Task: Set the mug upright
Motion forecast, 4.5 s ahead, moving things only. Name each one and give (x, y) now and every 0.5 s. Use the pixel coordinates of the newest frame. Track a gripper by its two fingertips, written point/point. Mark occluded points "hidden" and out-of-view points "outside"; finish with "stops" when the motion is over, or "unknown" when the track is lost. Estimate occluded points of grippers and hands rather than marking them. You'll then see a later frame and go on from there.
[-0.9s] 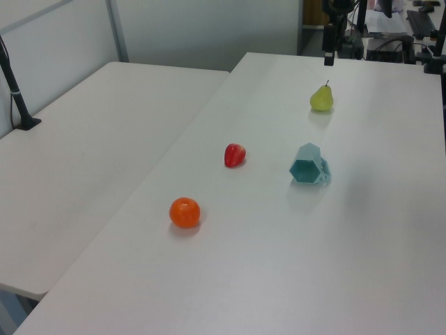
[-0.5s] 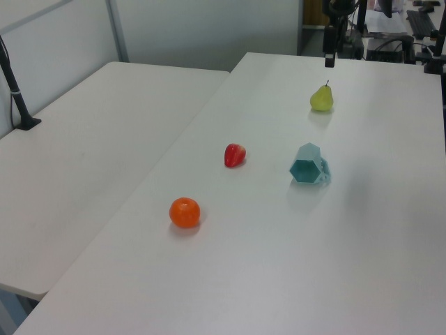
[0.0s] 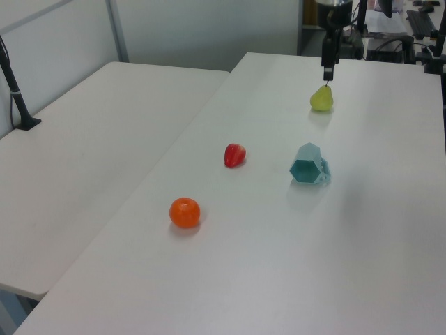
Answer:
teal hexagonal mug: (309, 164) (309, 164) (309, 164) (309, 164) (312, 163) (316, 155) (318, 141) (303, 152) (298, 166) (297, 170)
robot gripper: (328, 80)/(332, 73) (324, 123)/(320, 117) (309, 168)/(310, 155) (305, 181)/(307, 164) (307, 174)/(308, 161) (310, 160)/(311, 151) (311, 143)/(312, 137) (299, 146)/(300, 140) (294, 156)/(297, 148) (293, 153)/(299, 140)

